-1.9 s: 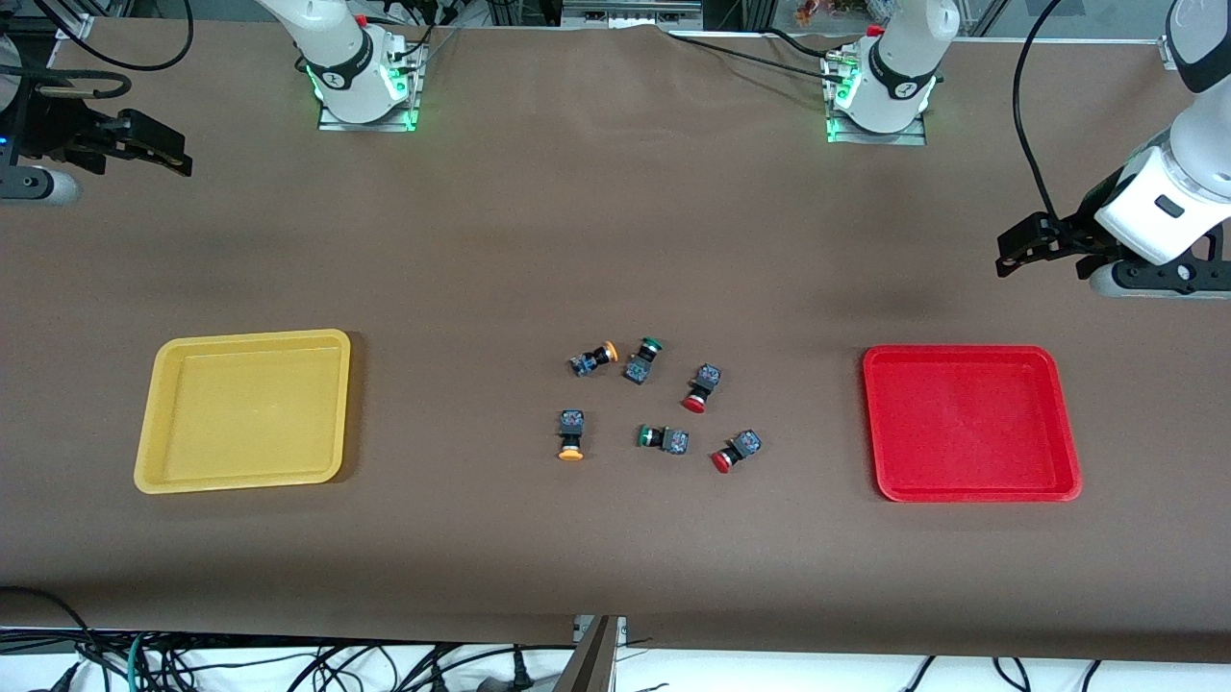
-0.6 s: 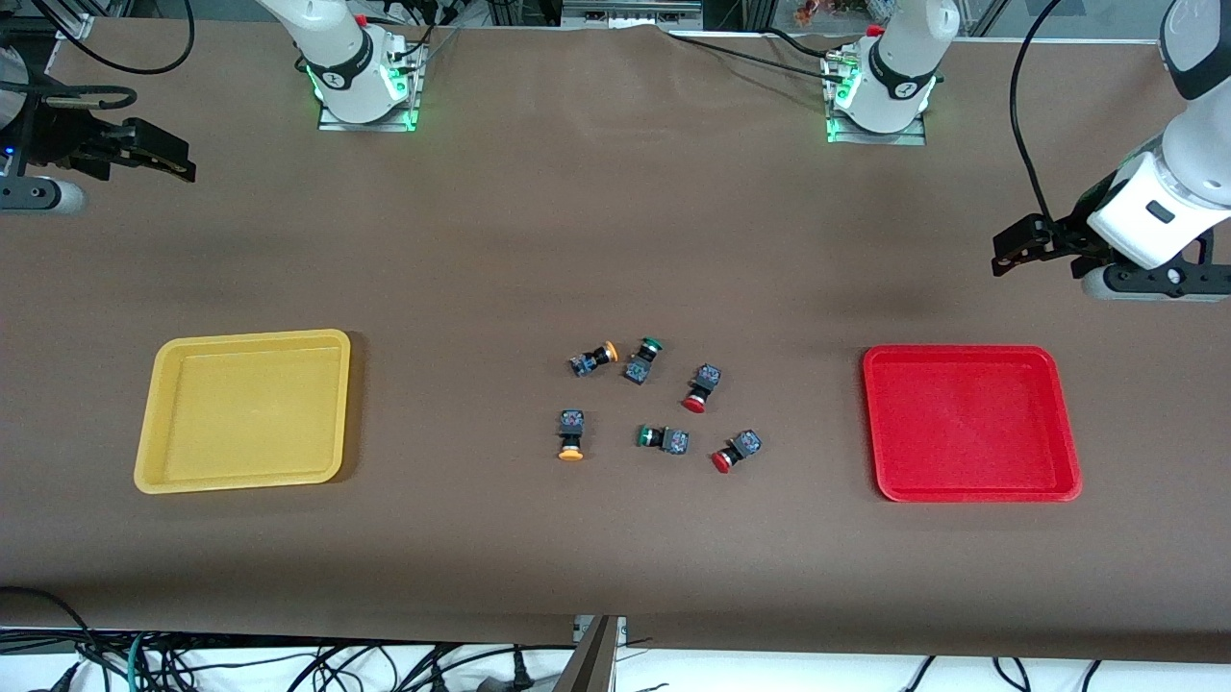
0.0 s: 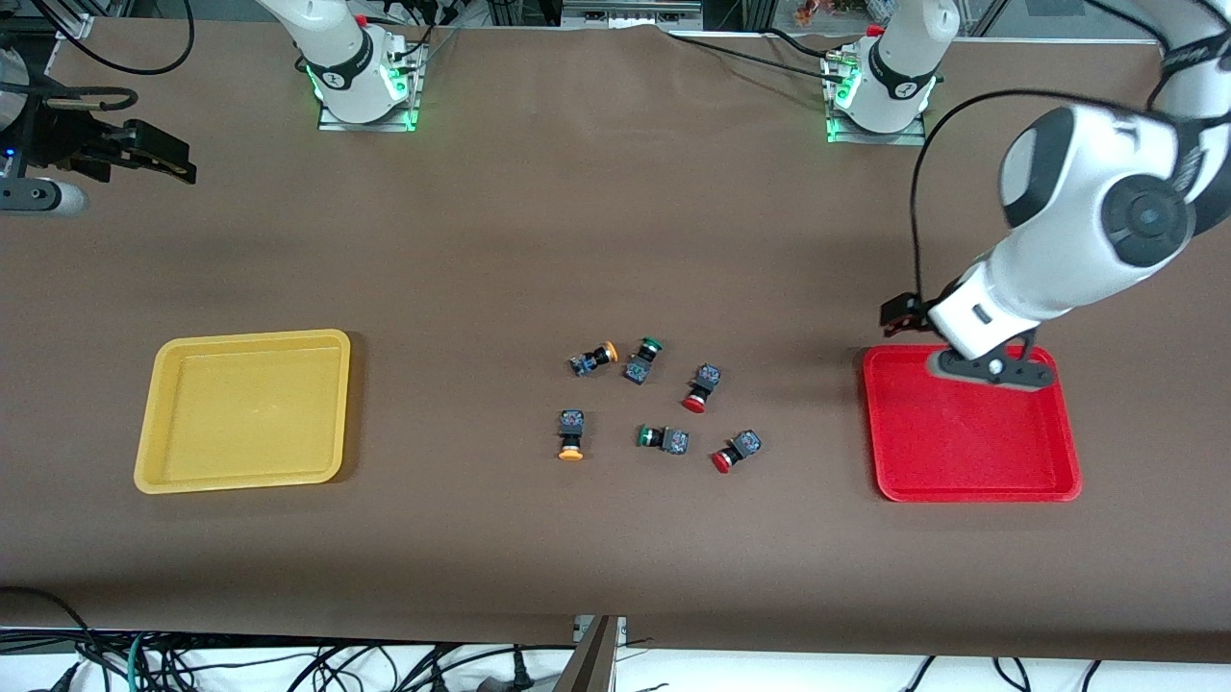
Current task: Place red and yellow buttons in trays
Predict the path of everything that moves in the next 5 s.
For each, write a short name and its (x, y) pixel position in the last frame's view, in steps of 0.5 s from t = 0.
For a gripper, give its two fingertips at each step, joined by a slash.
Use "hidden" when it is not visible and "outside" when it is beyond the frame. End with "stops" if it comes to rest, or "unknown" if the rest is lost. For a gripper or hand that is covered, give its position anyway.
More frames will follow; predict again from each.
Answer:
red push button: (735, 452) (735, 452) (735, 452) (753, 458) (772, 465) (812, 449) (866, 420) (920, 391) hidden (916, 386) (916, 386)
yellow push button: (571, 434) (571, 434) (571, 434) (571, 434) (571, 434) (565, 438) (554, 445) (543, 452) (345, 439) (179, 421) (192, 399)
robot's left gripper: (886, 331)/(950, 341) (778, 382)/(833, 403) (738, 419)/(781, 450) (724, 435)/(758, 464) (742, 456)/(761, 472) (852, 430)/(870, 449) (926, 383)/(942, 400) (912, 375)/(931, 395) (908, 369)/(945, 407) (795, 359)/(840, 393) (696, 376)/(740, 405)
robot's right gripper: (112, 176)/(190, 177) (214, 267)/(285, 260) (343, 368)/(404, 357) (473, 395)/(528, 393) (524, 419)/(576, 418) (546, 433)/(595, 430) (564, 436)/(586, 434) (526, 452)/(548, 448) (362, 438)/(385, 428) (211, 405)/(232, 394) (181, 401)/(201, 391)

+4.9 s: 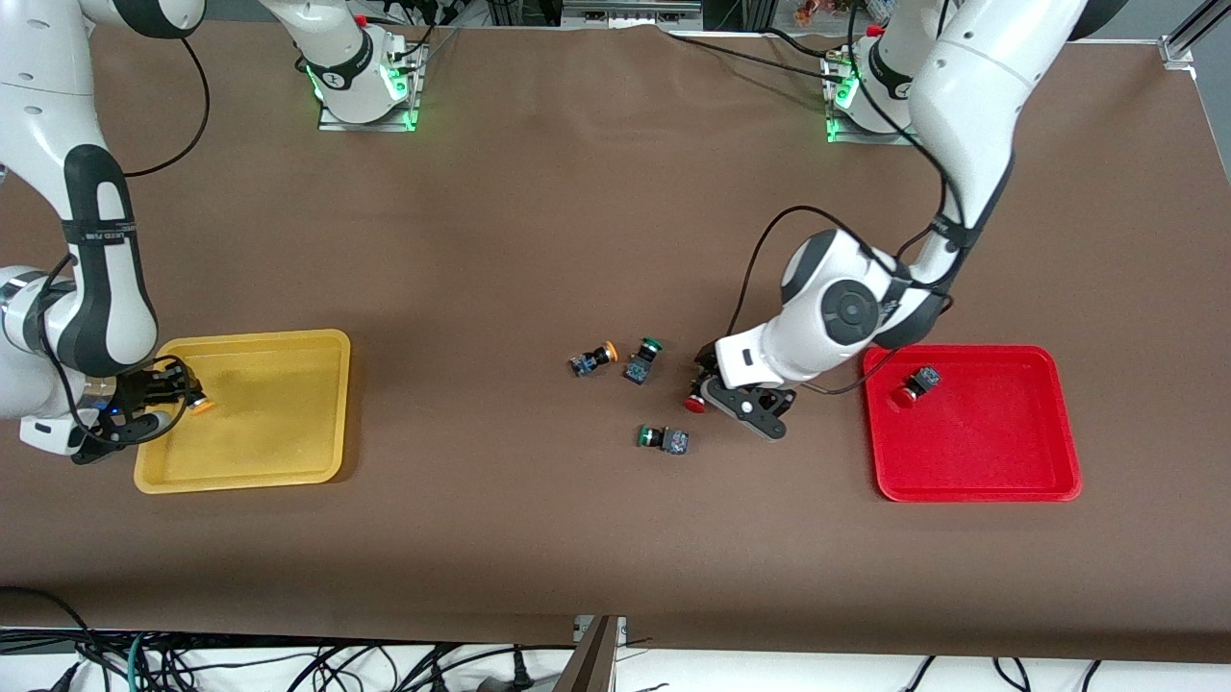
red push button: (702, 388) (702, 388) (702, 388) hidden hidden hidden (985, 425) stops
yellow push button: (187, 398) (217, 405) hidden (217, 406) stops
yellow push button: (592, 358) (592, 358) (592, 358) (592, 358) (592, 358) (592, 358) (592, 358) (592, 358) (543, 359) (484, 361) (425, 363)
robot's left gripper: (703, 375)/(747, 406) (679, 371)/(725, 393) (679, 369)/(721, 392) (712, 386)/(732, 397) (806, 373)/(827, 385) (952, 398)/(968, 417) (982, 411)/(997, 433) (988, 398)/(1026, 443) (994, 346)/(1049, 383) (1031, 292)/(1105, 322) (1037, 280)/(1114, 287)
robot's right gripper: (176, 398)/(196, 387) (193, 412)/(223, 396) (237, 408)/(287, 385) (353, 381)/(407, 383) (453, 352)/(496, 382) (514, 347)/(546, 385) (545, 341)/(574, 381) (561, 340)/(589, 380) (572, 347)/(591, 375) (543, 378)/(555, 391) (420, 377)/(438, 384)

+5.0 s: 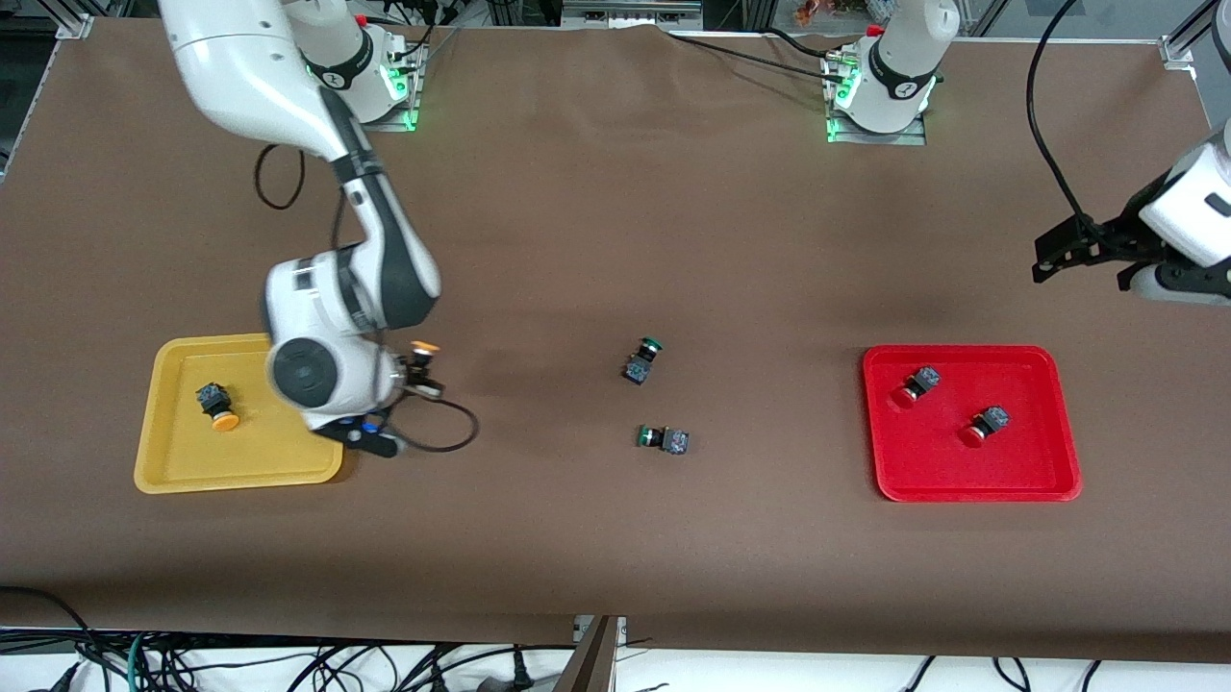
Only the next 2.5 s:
yellow push button: (419, 363) (372, 375) (324, 387) (288, 396) (294, 396) (299, 396)
robot's right gripper: (404, 379)/(423, 385) (277, 390)/(297, 388) (265, 412)/(284, 409) (247, 412)/(293, 403) (207, 379)/(267, 366) (158, 319)/(227, 310)

